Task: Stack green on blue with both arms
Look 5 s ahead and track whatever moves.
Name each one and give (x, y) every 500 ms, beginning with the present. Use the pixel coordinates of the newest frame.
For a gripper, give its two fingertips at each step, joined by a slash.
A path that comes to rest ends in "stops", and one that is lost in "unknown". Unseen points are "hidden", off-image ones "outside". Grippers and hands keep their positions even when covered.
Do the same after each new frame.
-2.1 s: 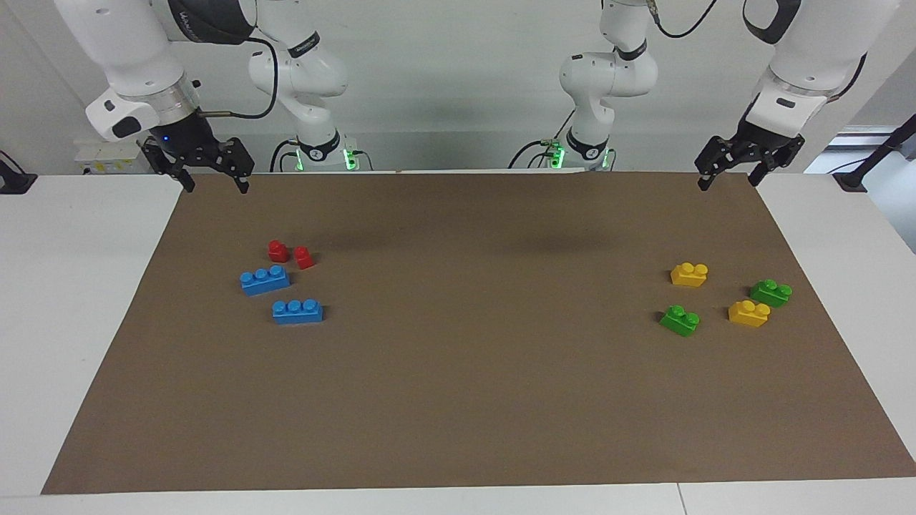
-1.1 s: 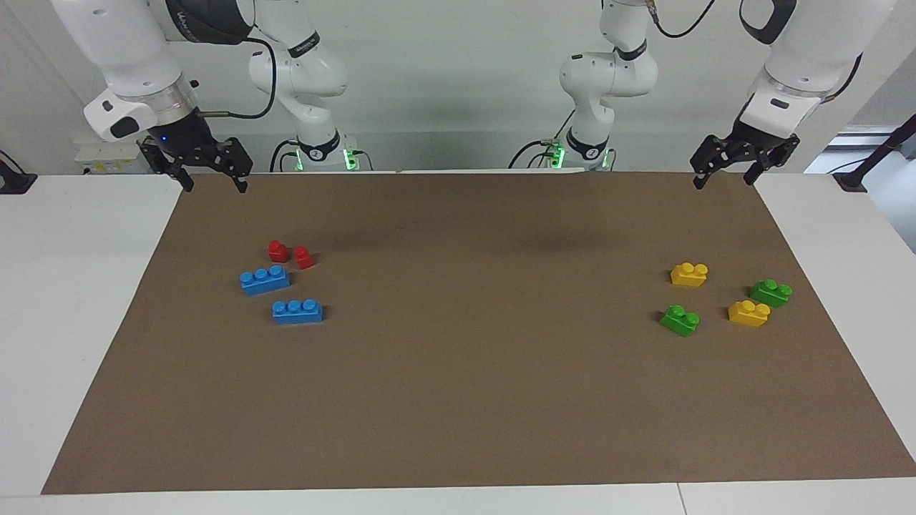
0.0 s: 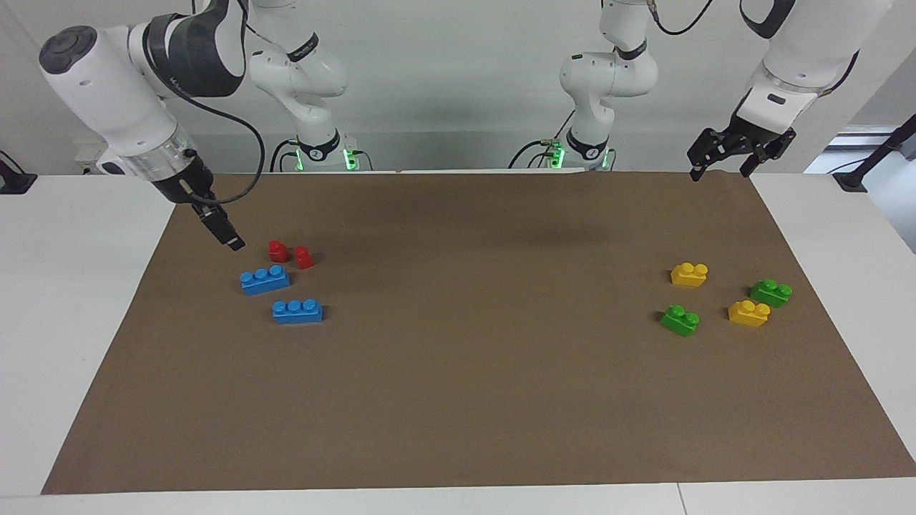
blue brick: (298, 312) (298, 312) (298, 312) (298, 312) (298, 312) (298, 312) (298, 312) (297, 311) (307, 310) (390, 292) (456, 279)
robot's left gripper: (698, 177)/(745, 172) (692, 179)/(739, 174) (683, 200)/(713, 185) (685, 225)/(711, 206) (690, 264)/(709, 239) (688, 293)/(702, 266) (692, 315)/(704, 284) (702, 331)/(708, 299) (693, 339)/(700, 307) (684, 336)/(693, 308) (684, 332)/(690, 315)
robot's right gripper: (221, 218)/(239, 245) (241, 244)/(241, 280) (251, 266)/(246, 303) (264, 277)/(257, 314) (269, 286)/(261, 323) (277, 291)/(269, 327) (287, 296)/(280, 327) (287, 307)/(285, 319) (305, 311)/(304, 324) (373, 290)/(373, 304) (445, 276)/(444, 289)

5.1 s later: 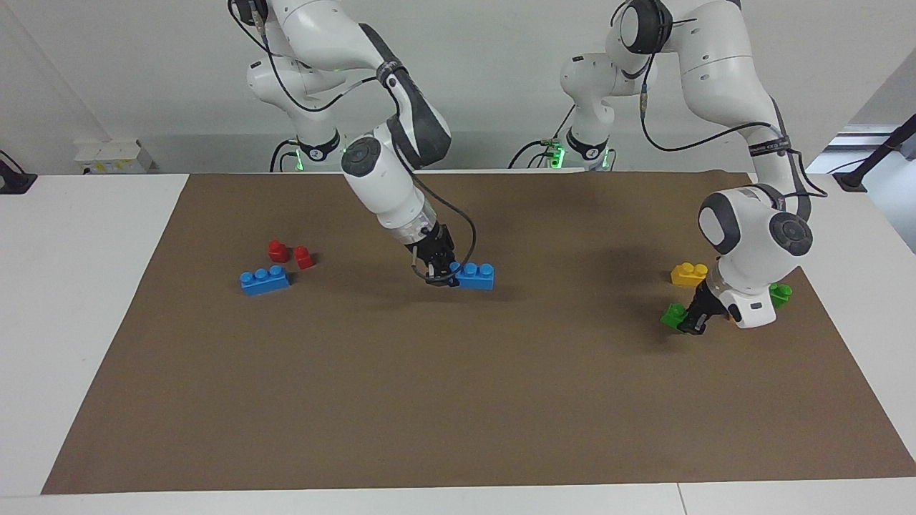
green brick: (678, 316) (679, 314) (673, 301) (630, 284) (556, 274) (516, 265) (497, 259) (494, 265) stops
robot's left gripper: (684, 329)/(689, 318) (682, 331)/(686, 320) (690, 309)/(689, 297) (635, 293)/(633, 279) (564, 287)/(562, 274) (525, 276)/(524, 264) (504, 267)/(503, 256) (504, 275)/(502, 264) (502, 281)/(500, 270) (513, 290)/(509, 268) (544, 295)/(540, 264)
robot's right gripper: (457, 272)/(456, 285) (481, 271)/(480, 282) (477, 272)/(477, 284) (475, 277)/(474, 288) (475, 277)/(475, 288) (475, 277)/(475, 288) (475, 277)/(475, 288) (474, 277)/(474, 288) (475, 277)/(474, 288) (474, 277)/(473, 289) (459, 275)/(454, 307)

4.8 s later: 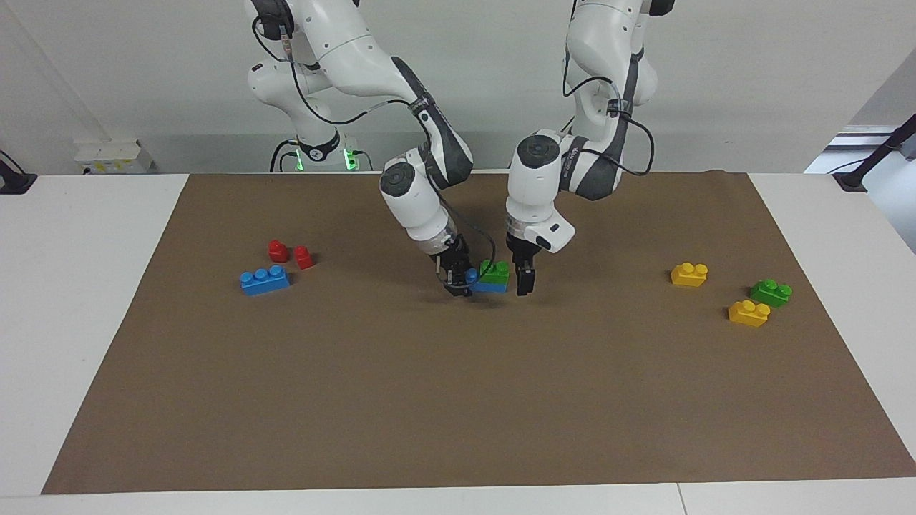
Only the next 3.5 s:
robot's left gripper: (531, 295)/(526, 265) (570, 299)/(571, 268) (631, 305)/(642, 275) (684, 279)/(716, 261) (695, 240)/(737, 230) (700, 197)/(745, 194) stops
robot's right gripper: (468, 273)/(465, 300) (429, 277)/(425, 311) (352, 251)/(357, 284) (291, 228)/(312, 253) (236, 198)/(276, 207) (210, 188)/(257, 190) (205, 186)/(253, 187) (198, 185)/(247, 186)

